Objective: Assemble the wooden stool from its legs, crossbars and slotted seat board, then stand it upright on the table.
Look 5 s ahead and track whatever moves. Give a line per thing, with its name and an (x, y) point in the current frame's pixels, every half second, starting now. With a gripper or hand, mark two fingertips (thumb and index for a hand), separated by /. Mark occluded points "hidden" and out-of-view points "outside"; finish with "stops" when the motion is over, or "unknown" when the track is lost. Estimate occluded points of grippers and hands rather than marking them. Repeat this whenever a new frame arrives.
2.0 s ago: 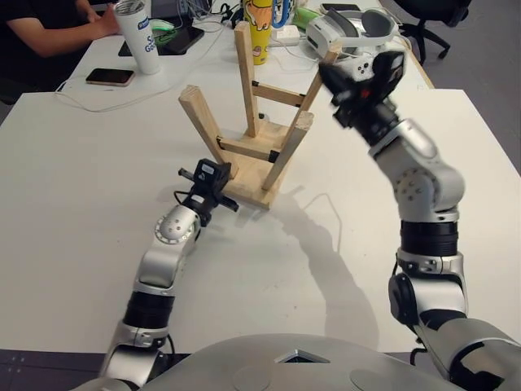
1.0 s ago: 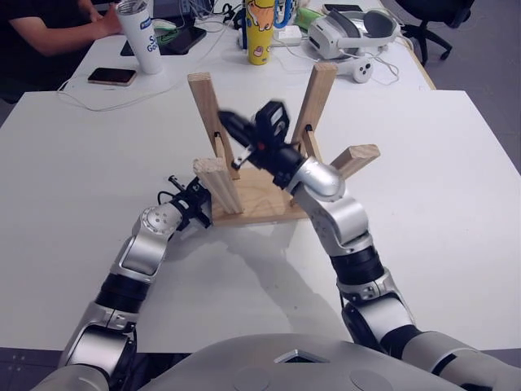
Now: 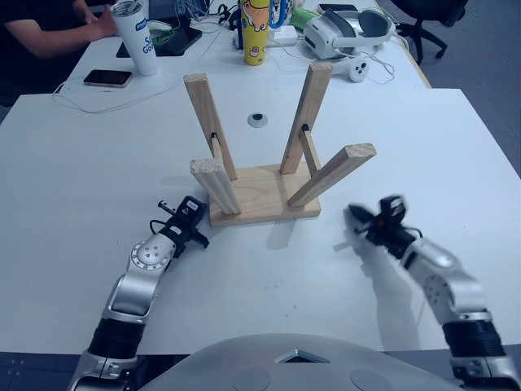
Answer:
wooden stool: (265, 159) (264, 159) (264, 161) (267, 170) (276, 176) (291, 168) (275, 164) (259, 160) (265, 156) stops
left gripper: (202, 205)/(205, 209) (206, 208)/(209, 211) (206, 208)/(209, 211) (205, 214)/(208, 218) (205, 212)/(206, 216) (206, 189)/(207, 192) (200, 191)/(202, 197) (195, 194)/(197, 201) (185, 177)/(191, 190) (162, 193)/(171, 215) (176, 193)/(184, 219)
right gripper: (349, 204)/(348, 208) (320, 210)/(320, 213) (321, 205)/(320, 208) (321, 216)/(320, 219) (323, 230)/(322, 234) (322, 233)/(320, 239) (328, 198)/(327, 204) (335, 164)/(334, 168) (341, 195)/(335, 203) (353, 201)/(342, 216) (343, 195)/(331, 216)
hand on the left: (90, 14)/(97, 22) (91, 15)/(98, 23) (92, 15)/(99, 24) (92, 15)/(99, 23) (93, 16)/(98, 25) (100, 29)/(94, 40) outside outside outside outside outside
hand on the right: (108, 8)/(122, 22) (109, 9)/(123, 23) (111, 10)/(125, 24) (111, 10)/(125, 23) (112, 10)/(125, 21) outside outside (144, 18)/(155, 14) (157, 34)/(167, 28) stops

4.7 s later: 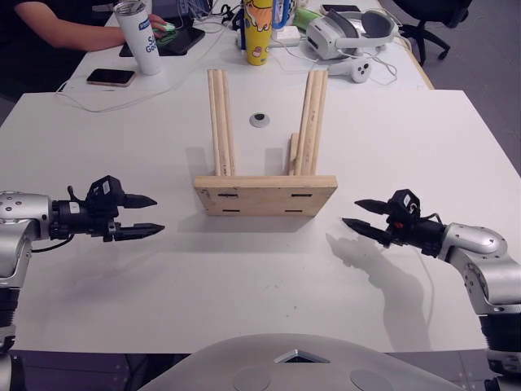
wooden stool: (265, 156) (265, 156) (265, 156) (269, 160) (277, 150) (269, 151) (256, 155) (253, 154) (252, 155) (249, 153) (241, 145)
left gripper: (158, 203)/(165, 227) (189, 187)/(197, 213) (205, 179)/(213, 205) (207, 184)/(212, 201) (186, 143)/(190, 143) (177, 123)/(182, 131) (165, 106)/(174, 132) (162, 192)/(162, 220) (191, 274)/(185, 297) (262, 242)/(264, 251) (248, 230)/(248, 232)
right gripper: (354, 202)/(342, 219) (336, 190)/(324, 214) (324, 186)/(311, 209) (328, 191)/(318, 206) (364, 170)/(360, 172) (377, 157)/(367, 167) (382, 167)/(363, 187) (363, 200)/(351, 214) (340, 212)/(335, 219) (331, 216)/(325, 221) (313, 231)/(313, 233)

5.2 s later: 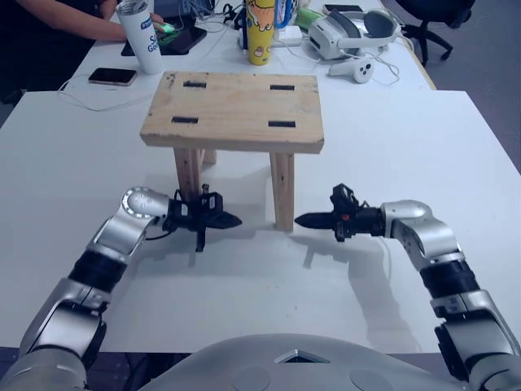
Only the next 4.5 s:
wooden stool: (236, 137) (239, 113) (238, 114) (241, 101) (245, 88) (249, 75) stops
left gripper: (242, 221)/(242, 223) (243, 182)/(243, 183) (234, 202)/(234, 204) (230, 181)/(230, 183) (227, 159)/(227, 162) (223, 138)/(224, 140) (214, 132)/(216, 134) (205, 127)/(208, 128) stops
right gripper: (295, 219)/(295, 222) (299, 187)/(299, 189) (248, 229)/(248, 231) (256, 201)/(256, 204) (263, 174)/(263, 176) (271, 147)/(270, 149) (298, 148)/(296, 149) (325, 149)/(322, 150) (321, 146)/(317, 147) (317, 144)/(313, 144)

